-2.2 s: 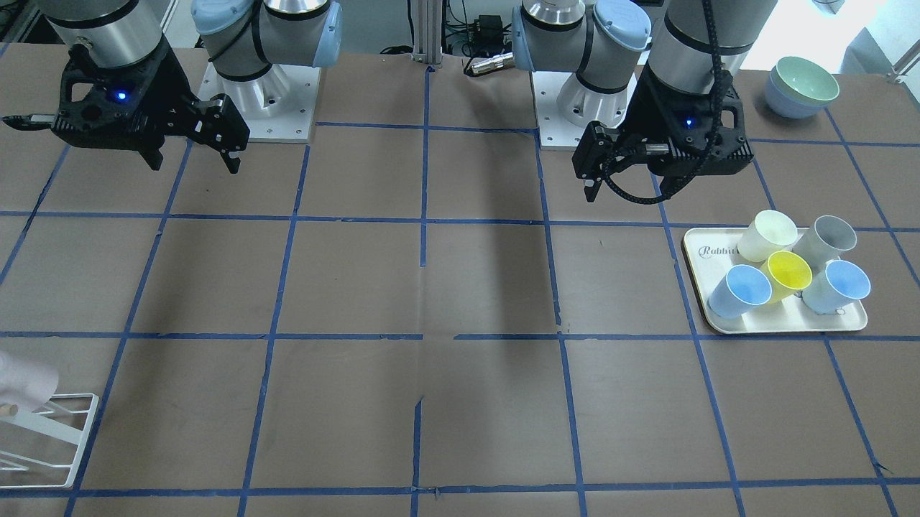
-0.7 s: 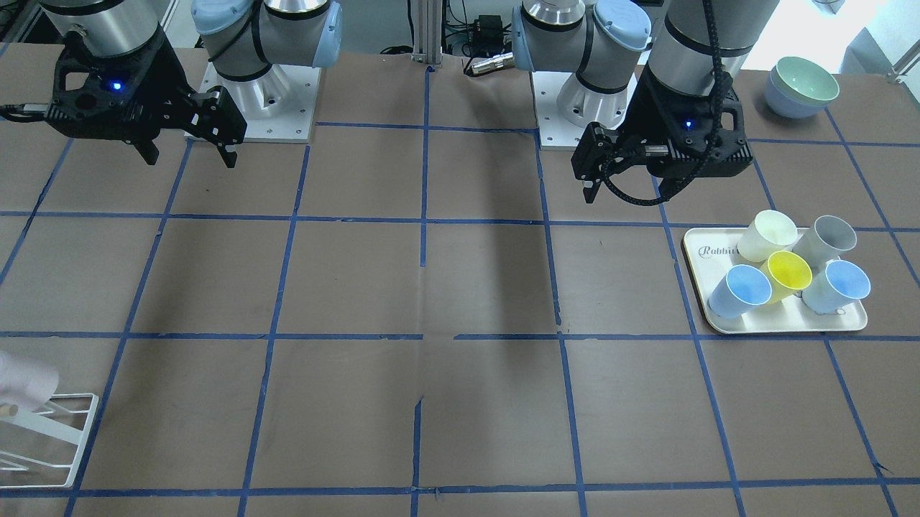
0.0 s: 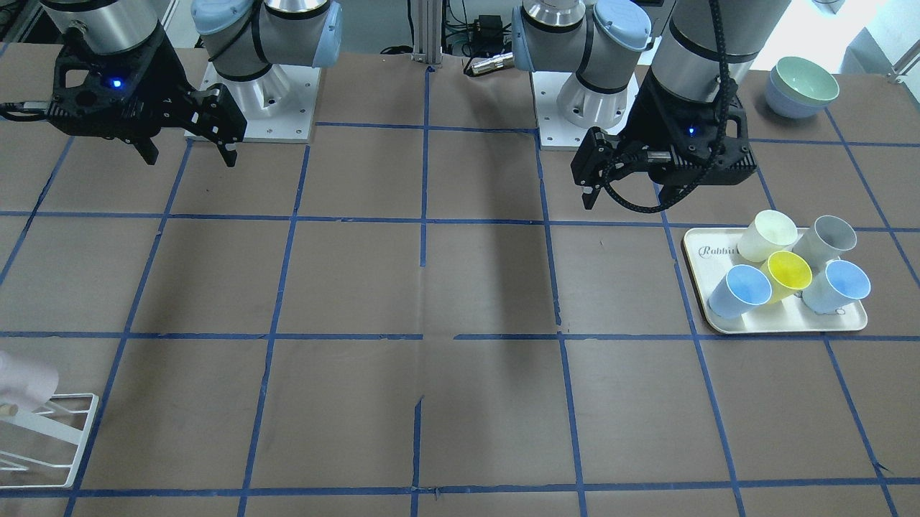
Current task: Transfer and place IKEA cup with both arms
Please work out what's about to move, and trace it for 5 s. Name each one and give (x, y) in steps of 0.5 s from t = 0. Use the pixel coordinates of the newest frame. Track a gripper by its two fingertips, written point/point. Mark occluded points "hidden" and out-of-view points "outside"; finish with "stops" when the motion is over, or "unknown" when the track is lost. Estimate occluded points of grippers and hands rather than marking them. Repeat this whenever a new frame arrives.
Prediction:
robot's right gripper: (229, 162)/(157, 159) (229, 162)/(157, 159) (220, 165)/(149, 161) (135, 201)/(63, 194) (48, 260)/outside (22, 317)/outside (29, 344)/outside (32, 354)/outside (39, 361)/outside stops

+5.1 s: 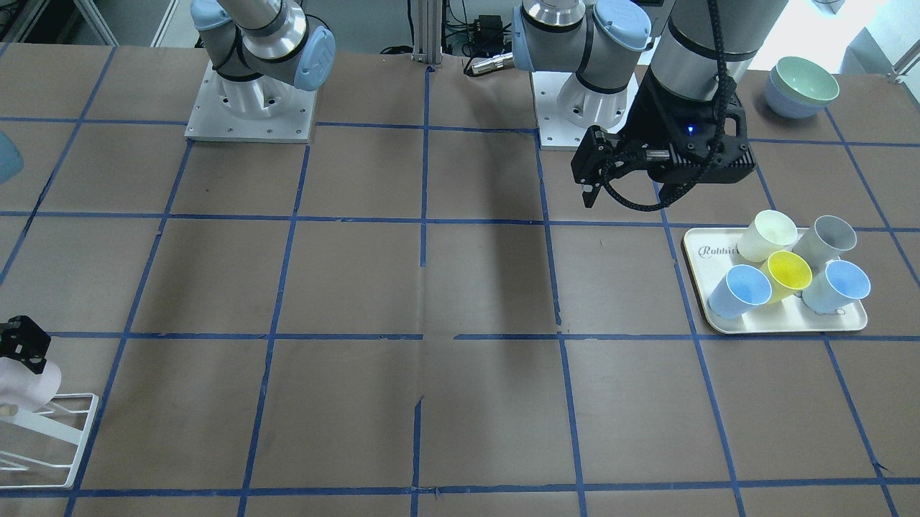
pale pink cup: (24, 381) (17, 373) (9, 364) (2, 356) (32, 328) (123, 276) (256, 208) (350, 163) (379, 157) (400, 152) (412, 147)
robot's left gripper: (660, 203)/(591, 203) (660, 202)/(591, 203) (659, 202)/(590, 203) (659, 206)/(594, 202) (629, 210)/(580, 196) (567, 206)/(539, 172) (510, 172)/(496, 113) (496, 158)/(483, 92) (480, 150)/(467, 78) (449, 150)/(431, 75) (441, 149)/(421, 74)
robot's right gripper: (36, 364)/outside (28, 363)/outside (3, 359)/outside outside outside (169, 270)/(121, 288) (304, 179)/(280, 211) (326, 129)/(331, 166) (335, 149)/(350, 176) (390, 130)/(397, 158) (403, 124)/(408, 152)

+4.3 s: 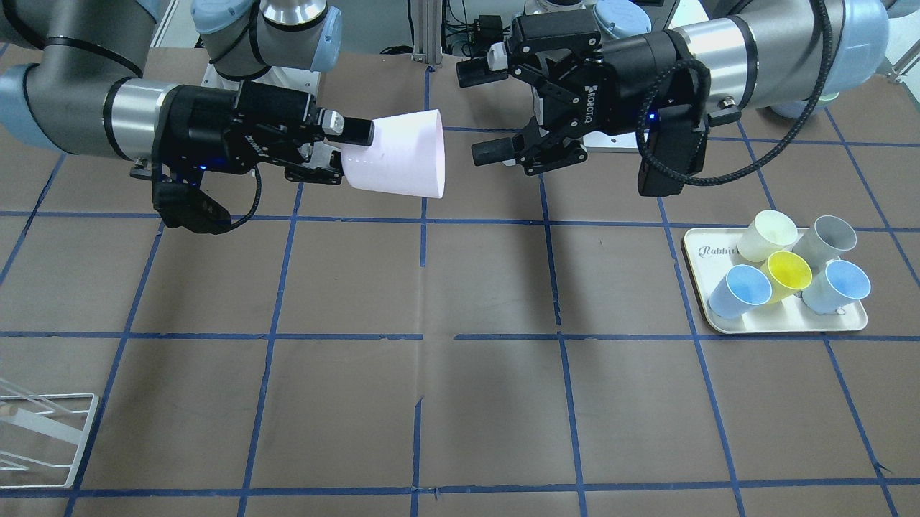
pale pink cup: (395, 154) (407, 149) (418, 144) (427, 141) (427, 141) (427, 141) (430, 146) (445, 165) (524, 188) (617, 211) (689, 228)
robot's left gripper: (471, 151)/(457, 78) (439, 149)/(419, 74) (451, 149)/(432, 76) (450, 147)/(434, 82) (439, 134)/(428, 97) (434, 122)/(431, 112) (434, 120)/(432, 116) (440, 131)/(439, 128) (500, 192)/(498, 191) (604, 220)/(602, 219) (672, 218)/(669, 218)
robot's right gripper: (367, 139)/(377, 167) (401, 125)/(406, 154) (403, 125)/(408, 151) (403, 126)/(408, 152) (403, 125)/(408, 152) (403, 125)/(408, 152) (398, 124)/(405, 153) (319, 149)/(343, 182) (257, 199)/(264, 217) (234, 196)/(204, 197) (203, 179)/(148, 167)

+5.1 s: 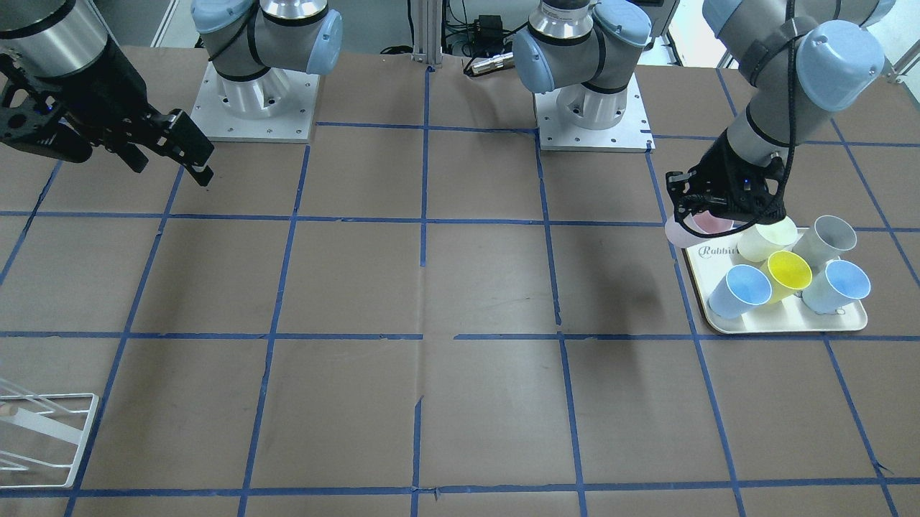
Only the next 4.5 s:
pale pink cup: (696, 228) (704, 232) (712, 235) (720, 238) stops
robot's left gripper: (678, 219)/(676, 218) (703, 223)/(701, 223) (712, 230)/(709, 230) (713, 235)/(711, 235) (721, 238)/(705, 239) (749, 227)/(704, 231) (742, 213)/(688, 215) (689, 200)/(624, 198) (651, 195)/(585, 192) (649, 194)/(583, 191)
robot's right gripper: (205, 179)/(147, 167) (231, 179)/(165, 168) (233, 176)/(166, 165) (232, 175)/(165, 164) (227, 175)/(159, 164) (222, 176)/(153, 163) (222, 176)/(153, 164) (222, 177)/(154, 163) (238, 172)/(171, 162) (253, 165)/(189, 158)

